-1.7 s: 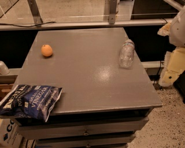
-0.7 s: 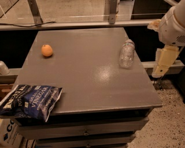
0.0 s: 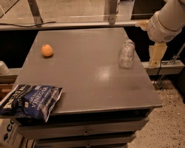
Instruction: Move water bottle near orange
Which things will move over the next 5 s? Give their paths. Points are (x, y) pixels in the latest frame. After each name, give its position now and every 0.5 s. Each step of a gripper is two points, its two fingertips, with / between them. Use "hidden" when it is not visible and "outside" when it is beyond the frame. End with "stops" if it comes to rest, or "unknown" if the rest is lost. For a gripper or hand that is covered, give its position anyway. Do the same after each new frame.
clear plastic water bottle: (127, 54) (127, 54) (127, 54) (127, 54) (127, 54) (127, 55) (125, 52) (121, 47) (116, 43) (109, 39) (102, 36)
robot gripper: (135, 25)/(151, 68) (131, 27)/(152, 64) (125, 30)/(151, 62) (120, 33)/(147, 62) (115, 39)/(138, 63) (117, 46)/(135, 62) (118, 47)/(130, 59) (115, 44)/(126, 55) (110, 39)/(121, 51) (103, 35)/(114, 47) (95, 31)/(107, 44)

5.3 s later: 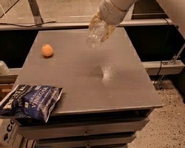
clear plastic water bottle: (97, 33) (82, 30) (72, 30) (66, 32) (65, 34) (62, 36) (55, 37) (54, 38) (54, 41) (54, 43) (55, 46)
robot gripper: (89, 29)/(103, 41) (74, 26)/(88, 37) (64, 26)/(78, 37) (58, 28)/(73, 39) (56, 30)/(71, 41) (53, 32)/(68, 43) (46, 33)/(62, 43) (46, 35)/(61, 45) (46, 37)/(61, 46) (46, 39)/(60, 48) (48, 42)/(62, 51)

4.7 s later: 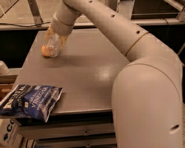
clear plastic water bottle: (54, 44) (56, 47) (58, 50) (60, 52) (62, 52) (62, 52) stops
robot gripper: (46, 40)/(60, 49) (49, 43)/(62, 52) (51, 46)/(64, 55) (54, 48)/(67, 56) (55, 47)/(68, 56) (51, 43)/(73, 56) (48, 38)/(78, 56) (46, 35)/(81, 56) (51, 31)/(85, 54) (59, 26)/(91, 53) (71, 22)/(97, 52)

